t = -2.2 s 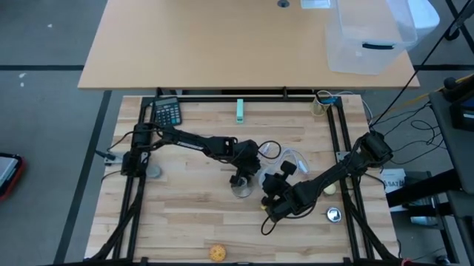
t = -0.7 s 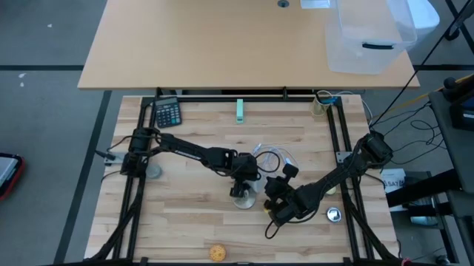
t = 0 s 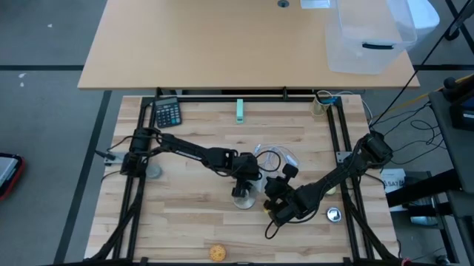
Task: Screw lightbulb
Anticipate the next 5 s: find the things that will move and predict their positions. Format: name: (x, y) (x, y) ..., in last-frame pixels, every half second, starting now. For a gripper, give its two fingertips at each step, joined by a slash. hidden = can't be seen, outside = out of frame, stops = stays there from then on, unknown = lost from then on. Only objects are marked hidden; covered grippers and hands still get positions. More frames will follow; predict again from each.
white light bulb: (260, 183) (260, 183) (260, 182) (260, 179) (261, 176) (261, 175) (261, 185) (255, 183) (248, 182) (246, 182) (250, 184)
robot's left gripper: (251, 174)/(249, 182) (252, 173)/(251, 181) (253, 173)/(251, 181) (255, 170)/(253, 178) (254, 170)/(253, 178) (255, 166)/(253, 175) (255, 180)/(253, 189) (258, 193)/(257, 203) (247, 185)/(247, 194) (245, 180)/(246, 189) (249, 181)/(250, 189)
robot's right gripper: (267, 176)/(267, 176) (265, 176)/(265, 176) (265, 177)/(265, 177) (266, 179)/(266, 179) (269, 182)/(269, 182) (276, 188)/(276, 188) (273, 190)/(273, 190) (274, 192)/(274, 192) (272, 194)/(272, 194) (268, 191)/(268, 191) (268, 190)/(268, 190)

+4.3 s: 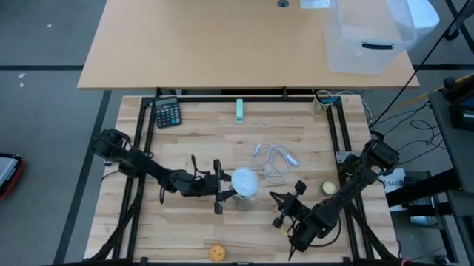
white light bulb: (244, 182) (248, 184) (253, 185) (253, 187) (253, 188) (253, 188) (253, 188) (252, 188) (251, 188) stops
robot's left gripper: (243, 180)/(244, 189) (247, 180)/(248, 189) (252, 184)/(253, 193) stops
robot's right gripper: (270, 192)/(270, 192) (268, 191)/(268, 191) (268, 190)/(268, 190) (268, 189)/(268, 189) (269, 186)/(269, 186) (271, 177)/(271, 177) (259, 184)/(259, 184) (252, 182)/(252, 182) (250, 184)/(250, 184) (247, 186)/(247, 186) (245, 187)/(245, 187)

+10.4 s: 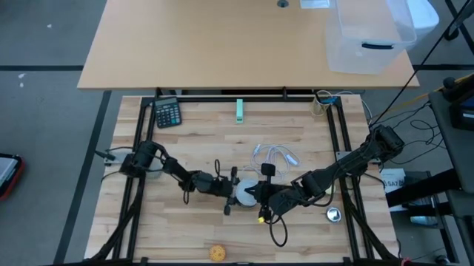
robot's left gripper: (254, 192)/(252, 201) (252, 194)/(248, 201) (254, 192)/(250, 204) (252, 187)/(252, 202) (251, 186)/(256, 201) (251, 181)/(258, 195) (253, 186)/(257, 194) (253, 189)/(256, 197) (255, 192)/(255, 200) (253, 197)/(250, 204) (253, 195)/(249, 202)

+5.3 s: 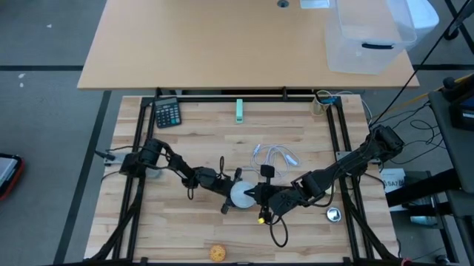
white light bulb: (243, 194) (243, 194) (243, 194) (243, 194) (243, 194) (244, 194) (246, 194) (249, 195) (253, 196) (256, 197) (257, 199)
round silver lamp base: (242, 198) (242, 198) (242, 198) (242, 198) (242, 198) (243, 198) (246, 198) (249, 198) (254, 200) (257, 202) (258, 202)
coiled white power cord: (275, 163) (275, 163) (275, 163) (275, 163) (275, 163) (275, 163) (278, 163) (283, 164) (286, 166) (293, 171) (298, 174)
robot's left gripper: (255, 192)/(251, 203) (252, 185)/(253, 199) (241, 186)/(246, 200) (246, 187)/(253, 199) (244, 186)/(251, 196) (246, 189)/(250, 196) (253, 193)/(256, 200) (255, 194)/(257, 202) (259, 198)/(260, 206) (263, 203)/(262, 211) (264, 202)/(261, 213)
robot's right gripper: (247, 193)/(247, 193) (247, 193)/(247, 193) (247, 193)/(247, 193) (247, 193)/(247, 193) (247, 193)/(247, 193) (247, 193)/(247, 193) (247, 193)/(247, 193) (250, 195)/(250, 195) (254, 195)/(254, 195) (255, 198)/(255, 198) (255, 199)/(255, 199)

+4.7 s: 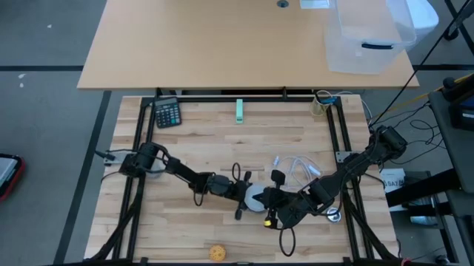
robot's left gripper: (264, 203)/(262, 212) (264, 201)/(261, 214) (260, 198)/(260, 211) (251, 192)/(255, 205) (252, 193)/(257, 205) (255, 193)/(260, 206) (259, 194)/(263, 207) (262, 191)/(266, 204) (264, 196)/(266, 204) (266, 199)/(266, 207) (265, 202)/(262, 210)

